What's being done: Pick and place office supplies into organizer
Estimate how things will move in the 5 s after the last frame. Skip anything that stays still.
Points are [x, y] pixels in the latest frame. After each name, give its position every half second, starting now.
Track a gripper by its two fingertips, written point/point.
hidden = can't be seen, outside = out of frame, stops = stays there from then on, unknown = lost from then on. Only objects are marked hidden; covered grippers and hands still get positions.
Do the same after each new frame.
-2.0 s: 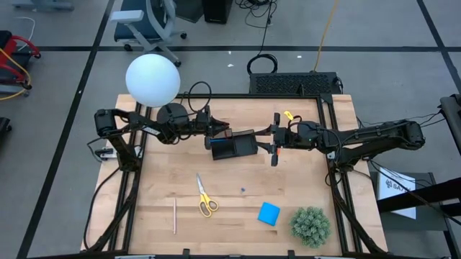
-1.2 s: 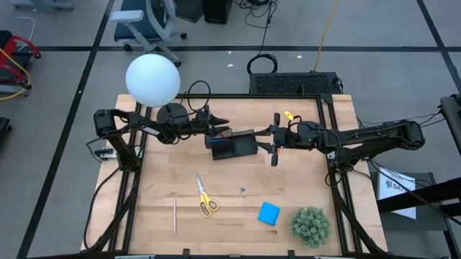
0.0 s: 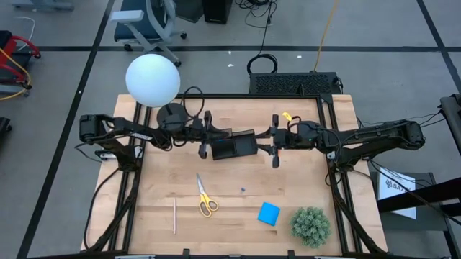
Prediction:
robot's left gripper: [228, 134]/[228, 135] [228, 144]/[228, 145] [220, 153]/[220, 154] [219, 167]/[219, 167] [219, 159]/[219, 159] [219, 159]/[219, 159] [218, 164]/[218, 164] [213, 168]/[213, 170] [205, 167]/[206, 173] [193, 170]/[193, 178] [188, 179]/[187, 187]
robot's right gripper: [250, 143]/[250, 137] [250, 142]/[250, 141] [250, 144]/[250, 144] [255, 165]/[255, 165] [251, 161]/[251, 161] [250, 161]/[250, 161] [250, 161]/[250, 161] [251, 166]/[251, 164] [251, 167]/[250, 162] stops

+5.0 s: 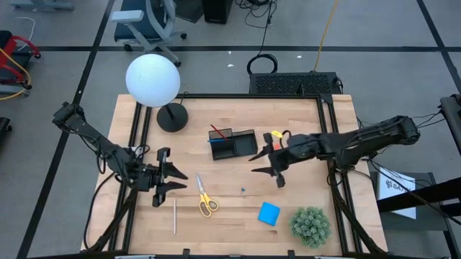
robot's right gripper: [251, 170]/[249, 161] [246, 181]/[242, 174] [247, 186]/[242, 179] [243, 188]/[238, 182] [243, 195]/[237, 189] [245, 195]/[239, 190] [246, 194]/[243, 191] [245, 193]/[244, 192] [240, 189]/[239, 188] [233, 169]/[232, 167] [226, 150]/[225, 148]

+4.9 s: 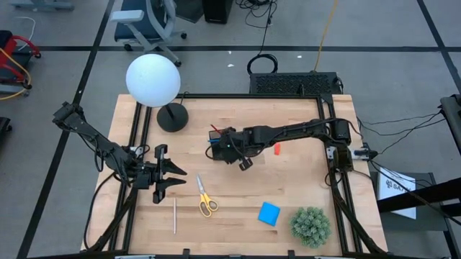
robot's left gripper: [186, 175]/[186, 182] [186, 175]/[186, 182] [186, 175]/[186, 182] [186, 175]/[186, 182] [187, 174]/[186, 182] [188, 166]/[188, 173] [188, 160]/[189, 167] [187, 153]/[189, 160] stops
robot's right gripper: [227, 153]/[226, 151] [225, 146]/[225, 144] [226, 148]/[224, 143] [231, 154]/[228, 147] [236, 154]/[234, 147] [247, 150]/[246, 142] [255, 143]/[259, 138] [262, 139]/[268, 136] [272, 150]/[279, 148] [267, 148]/[273, 149] [272, 148]/[280, 149]

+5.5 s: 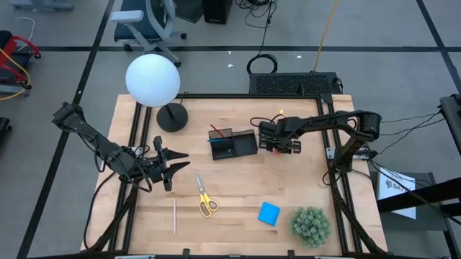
red eraser: [277, 149] [277, 149] [277, 149] [277, 149] hidden hidden [236, 137] [232, 142] [230, 143] [225, 146] [225, 147]
robot's right gripper: [271, 153]/[280, 154] [271, 152]/[276, 153] [272, 153]/[275, 153] [271, 150]/[273, 150] [261, 142]/[263, 142] [245, 137]/[247, 137] [236, 141]/[237, 140] [232, 145]/[232, 143] [230, 145]/[231, 143] [224, 149]/[224, 147] [226, 150]/[226, 147]

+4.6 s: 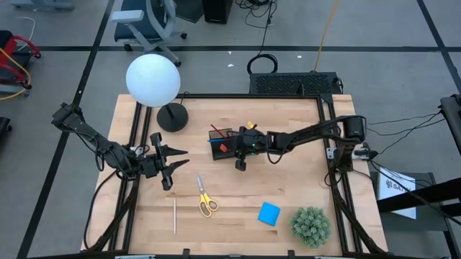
robot's right gripper: [224, 150]/[225, 148] [226, 149]/[226, 147] [225, 150]/[227, 143] [220, 155]/[221, 147] [220, 162]/[220, 153] [218, 174]/[217, 165] [221, 181]/[220, 172] [235, 189]/[234, 181] [253, 207]/[251, 199] [270, 210]/[271, 202] [272, 214]/[273, 207]

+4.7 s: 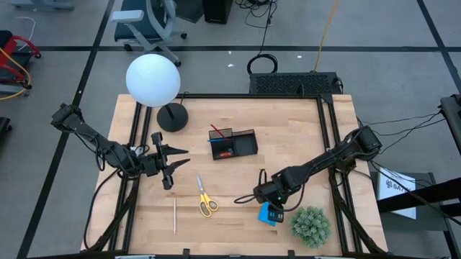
blue sticky note pad: [269, 214] [269, 213] [269, 212] [268, 214] [268, 217] [267, 222] stops
robot's left gripper: [188, 152]/[190, 159] [189, 153]/[190, 160] [189, 154]/[190, 162] [189, 154]/[190, 162] [189, 154]/[190, 162] [189, 154]/[190, 162] [189, 154]/[190, 162] [189, 155]/[190, 163] [198, 190]/[195, 197] [218, 213]/[214, 220] [236, 226]/[232, 232]
robot's right gripper: [272, 214]/[273, 206] [272, 213]/[273, 207] [269, 209]/[270, 202] [268, 207]/[270, 200] [268, 216]/[269, 210] [270, 216]/[270, 214] [270, 215]/[270, 215] [269, 221]/[269, 218] [267, 220]/[268, 215] stops

